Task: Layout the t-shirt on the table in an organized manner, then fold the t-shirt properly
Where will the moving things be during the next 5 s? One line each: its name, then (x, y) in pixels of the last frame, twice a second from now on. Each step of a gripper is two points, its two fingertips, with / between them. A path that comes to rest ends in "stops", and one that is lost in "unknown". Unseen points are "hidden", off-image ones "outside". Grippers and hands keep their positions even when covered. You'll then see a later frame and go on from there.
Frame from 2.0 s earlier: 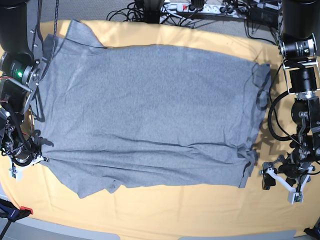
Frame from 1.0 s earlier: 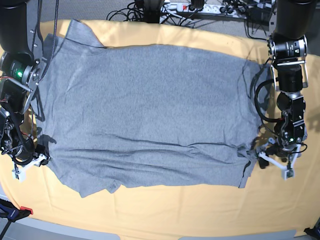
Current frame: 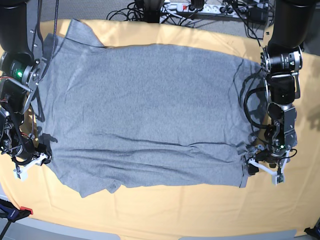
grey t-shirt: (145, 113) (145, 113) (145, 113) (145, 113) (145, 114) (145, 115) (145, 115) (145, 115) (145, 115) (143, 119) (144, 121)
robot's left gripper: (274, 167)/(256, 172) (261, 170)/(248, 172) (261, 199)/(261, 199) (264, 179)/(248, 182) (247, 170)/(246, 170) (255, 202)/(254, 202) (252, 189)/(252, 189) (250, 184)/(250, 184) (250, 188)/(249, 188) (251, 196)/(250, 196) (254, 210)/(251, 211)
robot's right gripper: (52, 164)/(45, 162) (52, 164)/(45, 162) (52, 164)/(45, 162) (54, 167)/(47, 164) (54, 166)/(48, 164) (55, 167)/(48, 165) (47, 172)/(33, 165) (53, 165)/(40, 158) (47, 169)/(45, 169) (29, 174)/(27, 173) (32, 176)/(30, 175)

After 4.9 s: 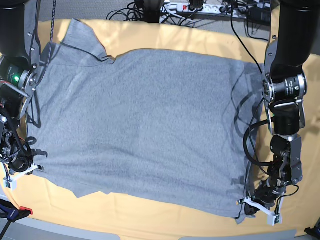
robot's left gripper: (254, 211)/(254, 211) (256, 203)/(247, 205) (243, 188)/(243, 188) (254, 165)/(254, 165) (253, 141)/(253, 141) (250, 116)/(250, 116) (273, 89)/(273, 89) (267, 87)/(267, 87) (266, 86)/(266, 86) (276, 90)/(262, 92) (254, 80)/(248, 79)
robot's right gripper: (32, 175)/(30, 175) (37, 185)/(22, 178) (39, 171)/(39, 171) (32, 138)/(32, 138) (27, 93)/(27, 93) (37, 70)/(37, 70) (50, 64)/(39, 65) (53, 62)/(42, 63) (47, 70)/(39, 70) (46, 69)/(43, 69) (47, 69)/(43, 69)

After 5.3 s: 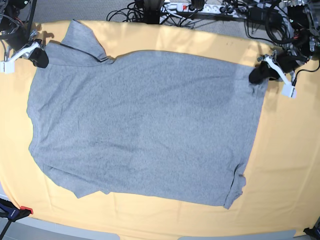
grey t-shirt: (142, 121) (137, 127) (135, 133) (134, 135) (134, 137) (133, 139) (133, 141) (133, 141) (133, 141) (132, 140) (130, 137)
robot's left gripper: (256, 82)/(255, 82) (264, 107)/(263, 106) (268, 118)/(268, 118) (268, 118)/(267, 118) (266, 119)/(266, 119) (270, 136)/(270, 136) (274, 132)/(258, 130) stops
robot's right gripper: (46, 69)/(44, 69) (40, 78)/(39, 78) (35, 90)/(34, 90) (27, 96)/(25, 96) (17, 102)/(16, 102) (16, 107)/(15, 107) (16, 111)/(3, 112) (39, 89)/(28, 92) (55, 73)/(44, 73) (72, 74)/(62, 74) (77, 57)/(76, 57)

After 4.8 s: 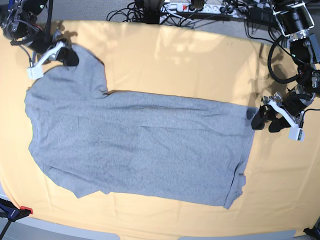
grey t-shirt: (131, 139) (128, 135) (126, 133) (126, 133) (126, 133) (126, 133) (126, 133) (126, 133) (126, 132) (128, 131) (130, 130)
robot's left gripper: (273, 131)/(257, 129) (273, 131)/(257, 129) (275, 128)/(260, 127) (278, 121)/(262, 124) (260, 123)/(244, 122) (256, 119)/(243, 118) (264, 116)/(252, 116) (256, 112)/(252, 112) (251, 107)/(251, 107) (263, 107)/(262, 107) (258, 100)/(257, 100)
robot's right gripper: (77, 65)/(76, 65) (78, 43)/(77, 44) (82, 37)/(81, 38) (84, 37)/(79, 39) (84, 39)/(79, 42) (84, 39)/(79, 42) (84, 39)/(79, 42) (84, 39)/(79, 42) (84, 41)/(79, 44) (84, 44)/(78, 47) (84, 44)/(78, 47)

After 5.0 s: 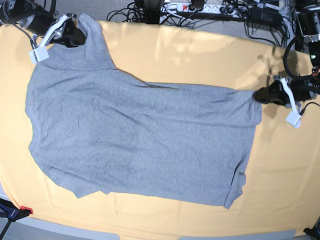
grey t-shirt: (130, 130) (135, 127) (138, 125) stops
robot's left gripper: (258, 100)/(257, 100) (271, 95)/(270, 95) (270, 95)/(269, 95) (273, 78)/(267, 74) (281, 90)/(268, 84) (283, 92)/(269, 88) (283, 94)/(269, 89) (279, 94)/(264, 94) (276, 84)/(262, 78) (259, 77)/(257, 77) (260, 84)/(259, 83)
robot's right gripper: (84, 44)/(78, 47) (78, 58)/(73, 61) (38, 60)/(23, 63) (37, 62)/(22, 64) (37, 55)/(24, 54) (45, 66)/(37, 64) (54, 61)/(51, 61) (52, 61)/(50, 61) (49, 62)/(46, 62) (48, 62)/(46, 62) (40, 64)/(39, 64)

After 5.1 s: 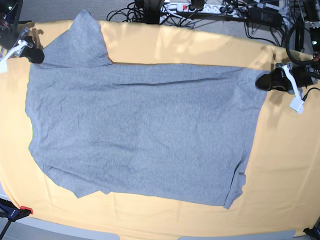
grey t-shirt: (138, 123) (138, 121) (138, 121) (136, 123) (131, 132) (128, 141) (130, 146) stops
robot's left gripper: (260, 84)/(259, 84) (260, 87)/(260, 87) (266, 87)/(266, 87) (266, 87)/(266, 87) (263, 130)/(262, 130) (258, 137)/(257, 137) (257, 138)/(256, 137) (269, 144)/(255, 141) (275, 147)/(258, 145) (274, 148)/(257, 146) (282, 149)/(266, 147)
robot's right gripper: (39, 64)/(39, 64) (31, 59)/(31, 59) (29, 60)/(29, 60) (29, 62)/(28, 62) (24, 90)/(24, 90) (32, 109)/(31, 110) (27, 126)/(26, 126) (29, 131)/(18, 131) (26, 115)/(14, 115) (47, 85)/(36, 85) (67, 83)/(55, 83)

